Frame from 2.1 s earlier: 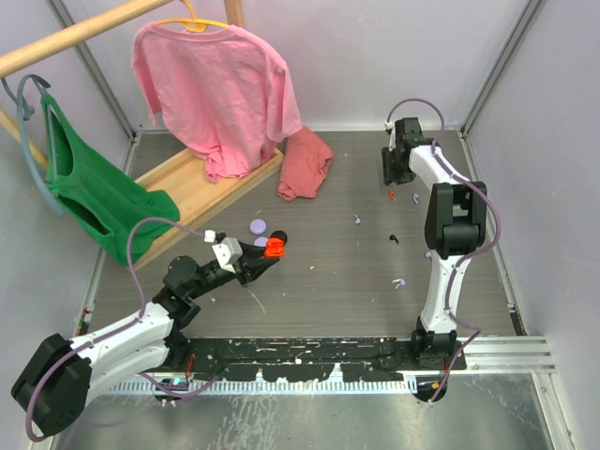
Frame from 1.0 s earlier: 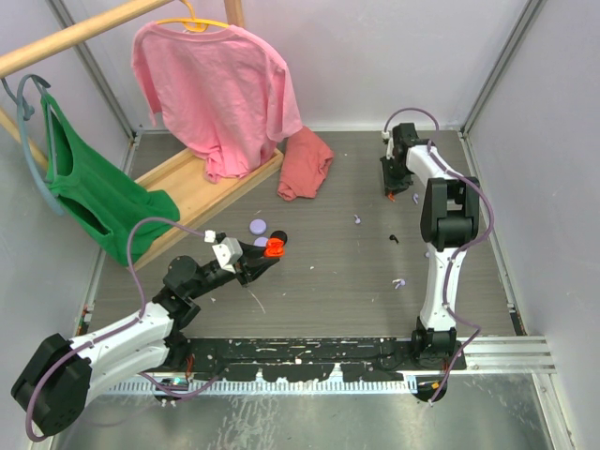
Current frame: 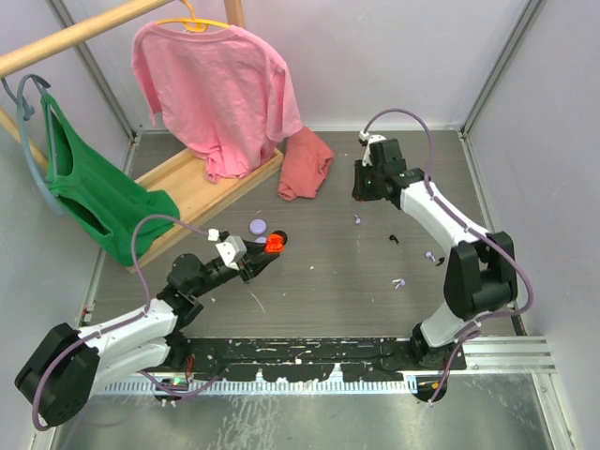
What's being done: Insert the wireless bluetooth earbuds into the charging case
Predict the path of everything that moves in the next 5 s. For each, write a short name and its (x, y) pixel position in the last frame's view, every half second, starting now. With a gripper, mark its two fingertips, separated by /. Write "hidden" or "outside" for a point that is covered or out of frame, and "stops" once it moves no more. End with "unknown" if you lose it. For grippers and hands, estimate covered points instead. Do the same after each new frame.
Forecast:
orange charging case: (274, 244) (277, 234) (278, 227) (275, 225) (274, 223) (273, 222) stops
robot's left gripper: (274, 245)/(278, 252) (277, 236)/(281, 243) (279, 228)/(283, 235) (278, 224)/(282, 231) (278, 224)/(282, 232) (277, 223)/(281, 231) stops
robot's right gripper: (354, 194)/(359, 194) (320, 192)/(325, 191) (302, 203)/(305, 200) (280, 218)/(283, 215) (273, 220)/(276, 217) stops

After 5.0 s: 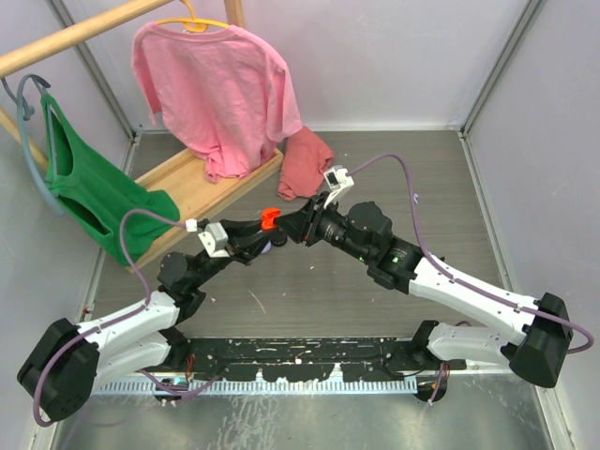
orange charging case: (271, 218) (271, 219) (273, 222) (275, 225) (277, 226) (278, 228) hidden hidden (281, 242) (283, 248) (287, 263)
robot's left gripper: (273, 220)/(278, 226) (274, 221)/(279, 227) (276, 223)/(280, 230) (278, 227)/(282, 234) (278, 227)/(282, 234) (281, 230)/(284, 237) (283, 238)/(286, 245) (285, 246)/(288, 253) (284, 242)/(287, 248) (284, 246)/(288, 251) (286, 272)/(290, 273)
robot's right gripper: (275, 220)/(280, 218) (275, 224)/(285, 220) (276, 230)/(288, 222) (272, 239)/(282, 229) (270, 245)/(279, 234) (263, 243)/(272, 232) (265, 241)/(279, 223) (271, 251)/(283, 232) (276, 256)/(286, 235) (289, 249)/(305, 229) (317, 246)/(340, 232)

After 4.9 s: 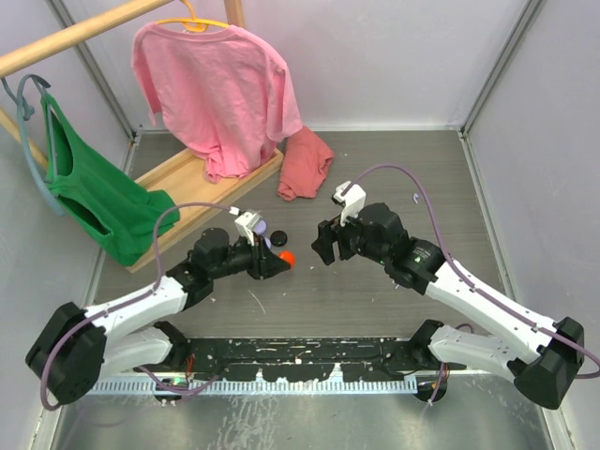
orange charging case: (286, 260) (294, 277) (301, 295) stops
purple charging case: (262, 245) (262, 245) (262, 245) hidden (262, 245) hidden hidden hidden hidden hidden (287, 246)
robot's left gripper: (285, 263)/(289, 265) (301, 299)/(305, 300) (294, 294)/(308, 297) (257, 277)/(282, 282) (240, 249)/(267, 252) (249, 245)/(270, 250) (253, 245)/(269, 249) (256, 250)/(270, 252) (264, 251)/(277, 252) (276, 251)/(287, 255) (284, 246)/(295, 252)
robot's right gripper: (313, 244)/(335, 230) (323, 249)/(346, 237) (325, 249)/(349, 237) (325, 249)/(349, 237) (325, 251)/(349, 239) (325, 252)/(349, 241) (324, 254)/(348, 242) (316, 257)/(339, 247) (301, 246)/(322, 241) (290, 243)/(307, 241) (286, 243)/(299, 242)

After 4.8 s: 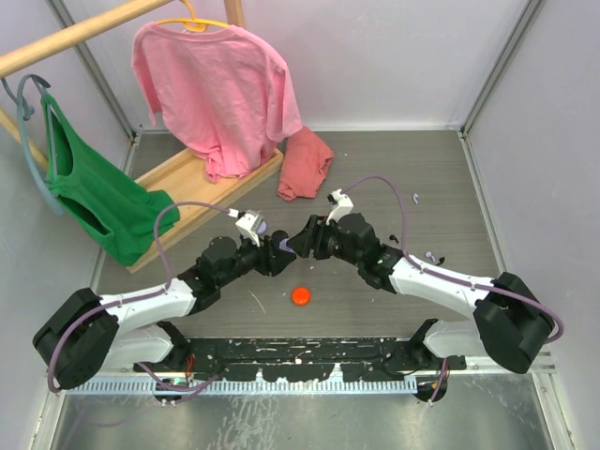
purple charging case: (286, 246) (287, 246) (294, 246) (305, 246) (309, 253) (307, 264) (306, 267) (303, 261) (298, 251) stops
robot's left gripper: (282, 248)/(293, 253) (285, 247)/(295, 253) (284, 250)/(298, 260) (287, 251)/(298, 267) (303, 255)/(305, 271) (307, 266)/(306, 277) (307, 272)/(306, 278) (303, 265)/(303, 271) (298, 255)/(300, 261) stops
robot's right gripper: (288, 242)/(302, 241) (286, 245)/(295, 245) (289, 246)/(295, 244) (304, 240)/(310, 235) (306, 255)/(310, 248) (304, 265)/(306, 258) (304, 270)/(305, 263) (301, 266)/(306, 246) (300, 263)/(304, 245) (297, 258)/(300, 246) (299, 255)/(301, 247)

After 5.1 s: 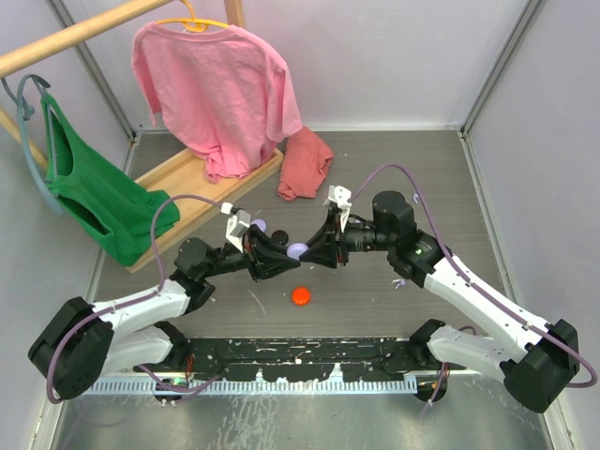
purple charging case: (297, 251) (298, 258) (295, 258) (294, 258) (292, 256) (288, 252) (286, 252) (287, 254) (284, 255) (280, 254) (274, 253)
robot's left gripper: (298, 253)/(299, 259) (297, 254)/(299, 269) (299, 256)/(300, 268) (300, 262)/(300, 268) (297, 258)/(298, 264) (293, 251)/(294, 257) (292, 254)/(293, 261) (291, 256)/(292, 263) (289, 259)/(290, 266) (284, 259)/(286, 265) (277, 255)/(279, 262)
robot's right gripper: (300, 257)/(302, 249) (302, 262)/(303, 254) (299, 264)/(300, 256) (298, 265)/(299, 257) (296, 264)/(300, 247) (292, 262)/(298, 241) (288, 255)/(295, 234) (291, 252)/(299, 230) (293, 246)/(303, 225) (311, 237)/(333, 222) (358, 256)/(384, 258)

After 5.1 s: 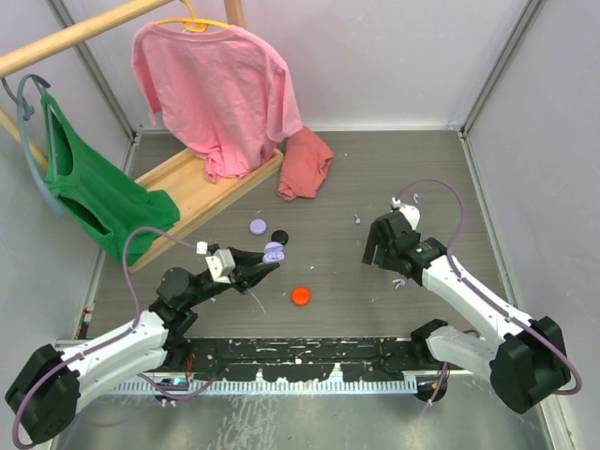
purple earbud: (399, 283) (399, 283) (399, 283) (399, 283) (388, 281) (372, 275) (361, 271) hidden (357, 271) (355, 271) (352, 269)
robot's right gripper: (369, 257)/(395, 262) (390, 276)/(410, 284) (395, 279)/(407, 284) (396, 279)/(405, 284) (395, 279)/(401, 282) (368, 270)/(373, 272) (356, 267)/(367, 270) (351, 272)/(362, 275) (353, 265)/(366, 269) (352, 266)/(363, 269) (348, 264)/(358, 266)

